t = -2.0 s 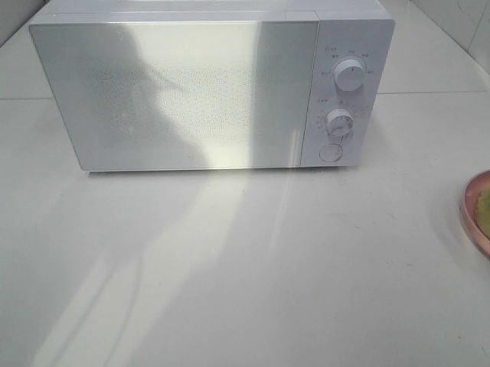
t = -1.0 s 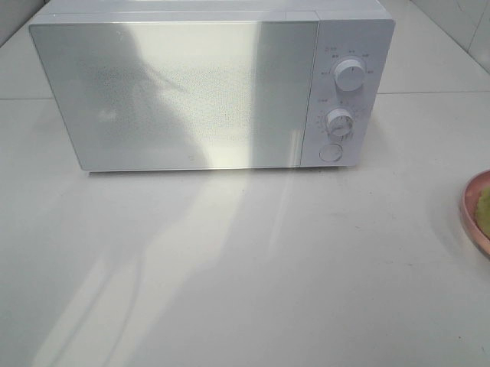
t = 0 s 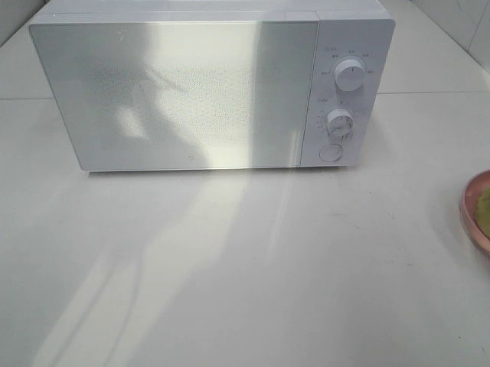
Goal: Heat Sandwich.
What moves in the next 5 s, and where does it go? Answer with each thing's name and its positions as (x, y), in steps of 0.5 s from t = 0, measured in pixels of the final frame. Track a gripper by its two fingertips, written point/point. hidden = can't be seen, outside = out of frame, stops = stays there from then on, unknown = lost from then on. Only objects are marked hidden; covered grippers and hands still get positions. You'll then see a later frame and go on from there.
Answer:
black robot gripper: outside (464, 105)/(466, 91) (420, 94)/(424, 81) (386, 133)/(390, 118) (356, 161)/(361, 148) (341, 173)/(346, 162) (344, 164)/(351, 152) (364, 143)/(372, 138) (368, 168)/(369, 183) (360, 172)/(361, 183) (348, 167)/(350, 176)

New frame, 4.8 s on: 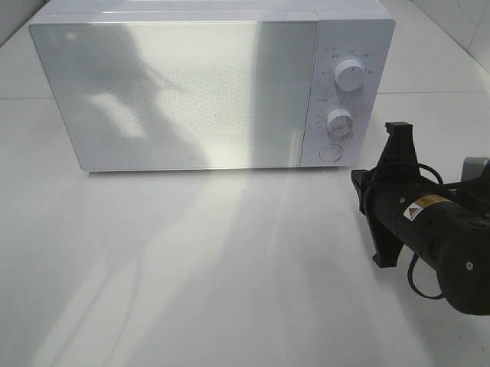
white microwave door: (182, 96) (182, 96) (182, 97) (181, 103) (181, 108) (162, 128) (139, 151) (116, 174) stops
black robot gripper: (352, 172)/(354, 181) (341, 160)/(343, 168) (331, 150)/(333, 157) (327, 150)/(329, 156) (323, 150)/(325, 156) (324, 150)/(326, 156) (326, 149)/(328, 156) (328, 149)/(330, 156) (339, 178)/(341, 185) (347, 200)/(352, 206) (367, 216)/(373, 221)

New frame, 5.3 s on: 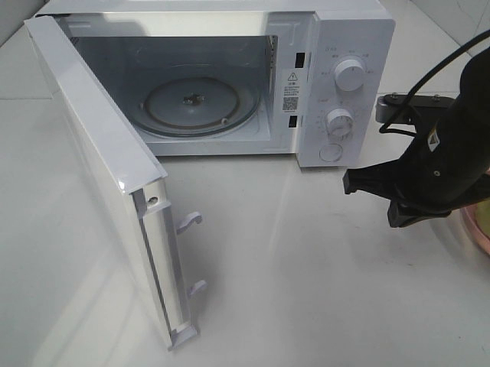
black robot gripper: (390, 221)/(396, 226) (438, 217)/(446, 219) (448, 216)/(488, 203) (439, 217)/(488, 203) (431, 228)/(488, 214) (434, 236)/(485, 223) (454, 237)/(478, 229) (466, 237)/(475, 231) (476, 239)/(483, 233) (482, 232)/(488, 227) (479, 230)/(486, 225)

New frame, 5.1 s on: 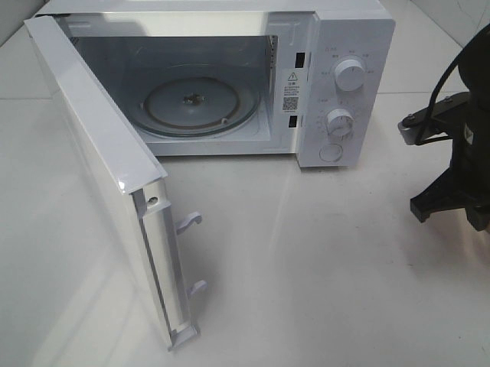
pink plate: hidden hidden (473, 224) (430, 226) (378, 216) (318, 200) (308, 193) (298, 185) (280, 180) (267, 159) (265, 155)
sandwich: hidden hidden (477, 224) (438, 226) (386, 215) (327, 200) (316, 192) (306, 184) (288, 178) (277, 157) (275, 153)
black robot gripper: (478, 230)/(485, 225) (459, 248)/(466, 241) (435, 262)/(443, 253) (407, 269)/(412, 258) (376, 265)/(377, 254) (340, 255)/(338, 244) (342, 240)/(339, 229) (343, 225)/(339, 215) (336, 211)/(331, 201) (329, 185)/(323, 176) (328, 180)/(322, 171)

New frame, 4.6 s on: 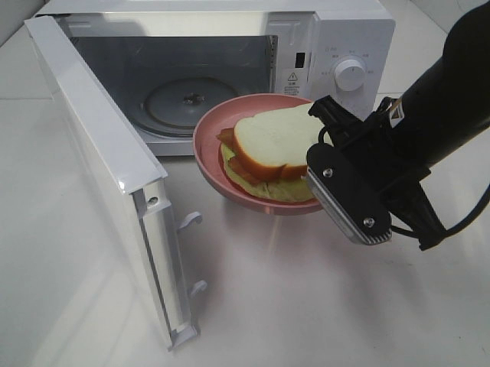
pink plate: (265, 154) (265, 155) (240, 147) (217, 139) (204, 130) (198, 123) (195, 115) (195, 108) (197, 101) (200, 95) (203, 96)
sandwich: (275, 152) (275, 154) (249, 146) (226, 137) (213, 129) (206, 122) (203, 112) (202, 104) (202, 97) (205, 91) (208, 91)
black robot gripper: (328, 180)/(322, 171) (328, 180)/(322, 171) (301, 171)/(295, 162) (275, 161)/(270, 152) (257, 152)/(252, 143) (245, 144)/(240, 136) (237, 135)/(233, 127) (234, 128)/(230, 120) (232, 121)/(229, 113) stops

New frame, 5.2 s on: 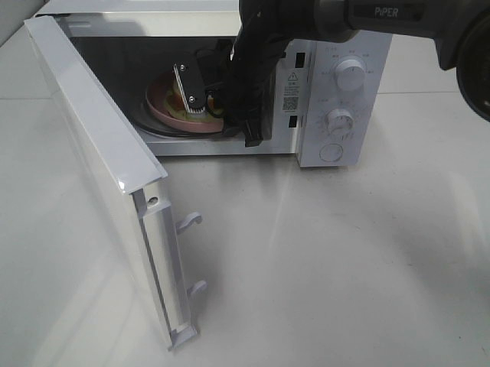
black robot gripper: (234, 122)/(230, 113) (228, 132)/(230, 98) (243, 148)/(245, 102) (262, 161)/(265, 112) (286, 175)/(293, 125) (316, 194)/(331, 145) (356, 214)/(387, 164) (420, 236)/(475, 187) outside outside outside

